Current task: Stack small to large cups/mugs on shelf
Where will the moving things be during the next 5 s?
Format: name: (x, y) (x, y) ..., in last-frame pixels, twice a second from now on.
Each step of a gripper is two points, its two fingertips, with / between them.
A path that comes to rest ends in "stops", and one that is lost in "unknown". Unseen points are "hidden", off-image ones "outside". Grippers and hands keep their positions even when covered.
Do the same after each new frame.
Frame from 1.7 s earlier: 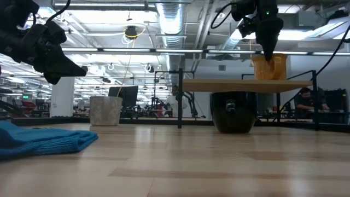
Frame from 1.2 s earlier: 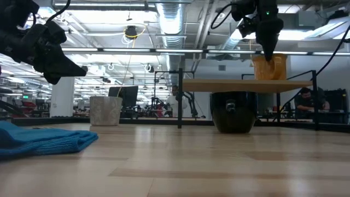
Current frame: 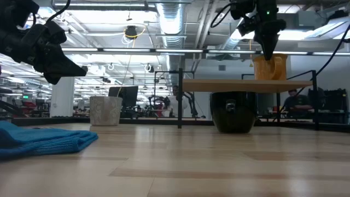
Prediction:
robot's left gripper: (85, 74)/(85, 74) (85, 74)/(85, 74) (85, 74)/(85, 74) (85, 74)/(85, 74) (86, 74)/(86, 74) (86, 73)/(86, 73) (87, 72)/(87, 72) (93, 58)/(93, 58) (93, 60)/(93, 59) (94, 46)/(96, 40) (93, 33)/(94, 28)
robot's right gripper: (269, 60)/(268, 60) (268, 60)/(267, 60) (242, 43)/(241, 46) outside outside outside outside outside outside outside outside

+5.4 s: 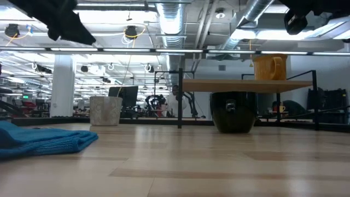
white floral mug: (106, 111) (106, 111) (106, 111) (106, 111) (106, 111) (107, 111) (110, 111) (115, 111) stops
robot's left gripper: (93, 45)/(96, 43) (98, 69)/(100, 70) (99, 66)/(103, 66) (97, 84)/(101, 85) (99, 96)/(102, 97) (99, 101)/(102, 102) (95, 103)/(100, 103) (98, 103)/(104, 103) (103, 103)/(103, 103) stops

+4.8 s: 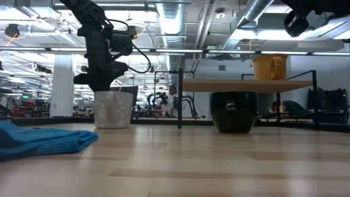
white floral mug: (113, 110) (114, 110) (114, 109) (123, 103) (148, 82) (155, 61) (159, 44) (155, 45) (155, 46) (162, 60) (171, 76)
robot's left gripper: (104, 102)/(105, 102) (104, 102)/(105, 102) (104, 102)/(105, 102) (115, 100)/(115, 100) (145, 75)/(145, 75) (150, 43)/(150, 43) (146, 44)/(146, 44) (141, 45)/(141, 45) (141, 42)/(141, 42) (153, 53)/(154, 53) (156, 72)/(156, 72)
robot's right gripper: outside outside outside outside outside outside outside (206, 4)/(207, 10) outside outside outside/(226, 19)

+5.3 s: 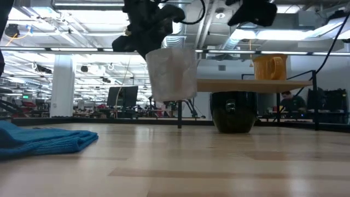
white floral mug: (172, 74) (186, 67) (195, 76) (202, 88) (206, 97) (207, 99) (207, 100) (207, 103) (206, 106) stops
robot's left gripper: (158, 70)/(158, 69) (166, 62)/(166, 62) (175, 86)/(175, 86) (175, 92)/(175, 92) (177, 92)/(180, 91) (177, 92)/(180, 91) (177, 92)/(180, 91) (177, 92)/(180, 91) (176, 92)/(182, 89) (176, 92)/(184, 88) (171, 93)/(178, 91)
robot's right gripper: (227, 3)/(229, 24) (250, 22)/(249, 38) (254, 25)/(251, 40) (255, 26)/(253, 41) (256, 27)/(253, 42) (257, 28)/(254, 42) (257, 28)/(254, 42) (257, 28)/(254, 42) (262, 25)/(258, 40) stops

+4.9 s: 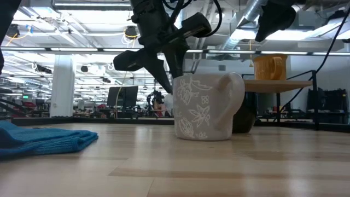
robot's left gripper: (171, 93)/(178, 91) (179, 87)/(186, 84) (178, 34)/(184, 29) outside (110, 22)/(111, 20) (93, 24)/(93, 19) (91, 26)/(91, 22) (90, 27)/(89, 22) (89, 27)/(88, 23) stops
robot's right gripper: (262, 25)/(258, 40) (262, 25)/(257, 40) (262, 25)/(258, 40) (250, 26)/(255, 44) (210, 23)/(225, 39) (224, 24)/(245, 38) (227, 51)/(250, 60) (214, 61)/(237, 67) (212, 62)/(236, 68) (219, 59)/(243, 66) (227, 84)/(251, 87)

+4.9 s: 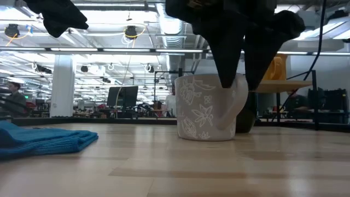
white floral mug: (209, 107) (207, 107) (195, 106) (195, 80) (194, 54) (189, 38) (198, 22) (211, 30) (236, 48) (233, 56) (234, 64)
robot's left gripper: (88, 27)/(86, 22) (88, 27)/(86, 22) (88, 27)/(86, 22) (87, 28)/(86, 23) (87, 29)/(85, 24) (83, 31)/(81, 26) (83, 43)/(82, 38) (86, 39)/(85, 34) (82, 29)/(80, 24) stops
robot's right gripper: (227, 83)/(252, 87) (222, 84)/(236, 87) (221, 85)/(229, 86) (215, 52)/(223, 56) (214, 25)/(220, 27) (202, 16)/(207, 18) (210, 0)/(214, 3) (215, 14)/(219, 16) (246, 32)/(251, 32) (236, 41)/(240, 42) (239, 49)/(244, 50)

